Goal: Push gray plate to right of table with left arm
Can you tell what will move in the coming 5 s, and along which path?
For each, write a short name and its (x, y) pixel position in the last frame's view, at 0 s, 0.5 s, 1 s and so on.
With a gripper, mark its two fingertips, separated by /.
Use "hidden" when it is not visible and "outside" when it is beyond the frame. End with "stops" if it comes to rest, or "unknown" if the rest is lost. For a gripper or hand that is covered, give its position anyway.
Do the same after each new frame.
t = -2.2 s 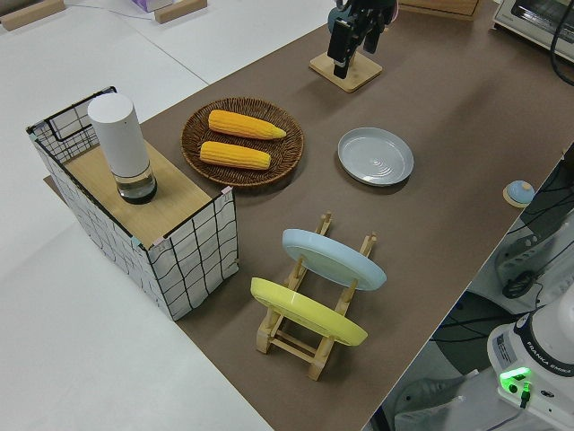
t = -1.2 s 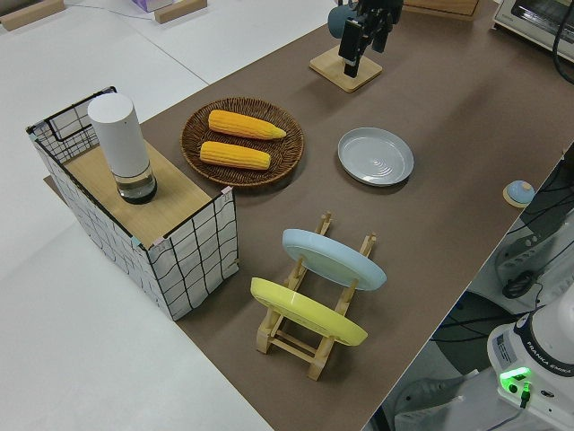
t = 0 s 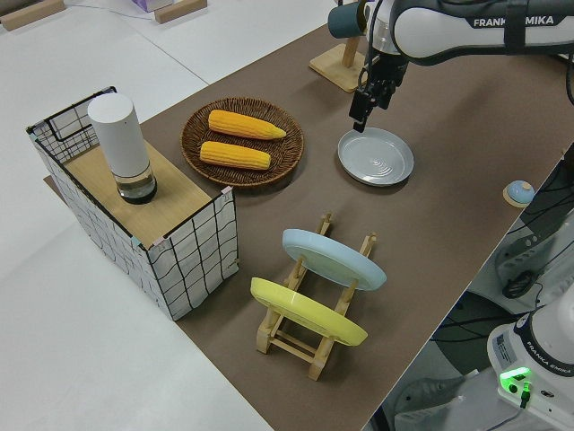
gray plate: (376, 156) (376, 156) (376, 156) (376, 156) (376, 156) (377, 157) (382, 159) (390, 154) (409, 144) (427, 134) (444, 123)
robot's left gripper: (381, 107)/(359, 129) (378, 127)/(357, 148) (376, 149)/(355, 170) (375, 167)/(356, 189) (374, 172)/(356, 193) (364, 182)/(362, 185) (363, 182)/(362, 182) (373, 174)/(372, 175) (390, 165)/(390, 166) (413, 155)/(412, 155) (431, 145)/(431, 145)

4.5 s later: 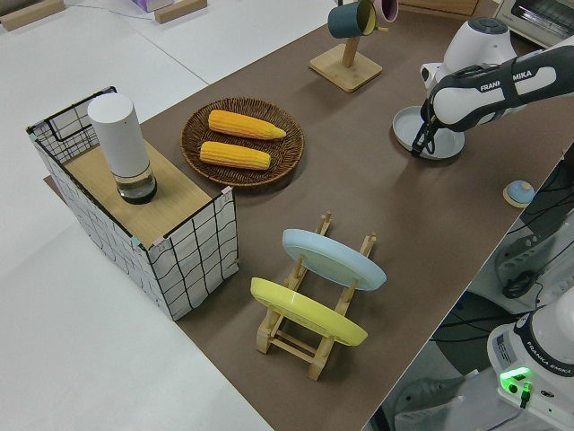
gray plate: (429, 133) (445, 123) (459, 113) (473, 104) (486, 96) (488, 92) (491, 88) stops
robot's left gripper: (414, 154)/(414, 154) (432, 144)/(432, 144) (450, 134)/(449, 134) (469, 124)/(469, 124) (478, 115)/(478, 115) (485, 107)/(485, 107) (484, 102)/(481, 110) (480, 89)/(473, 110) (462, 79)/(451, 99) (433, 82)/(414, 103) (409, 87)/(383, 108)

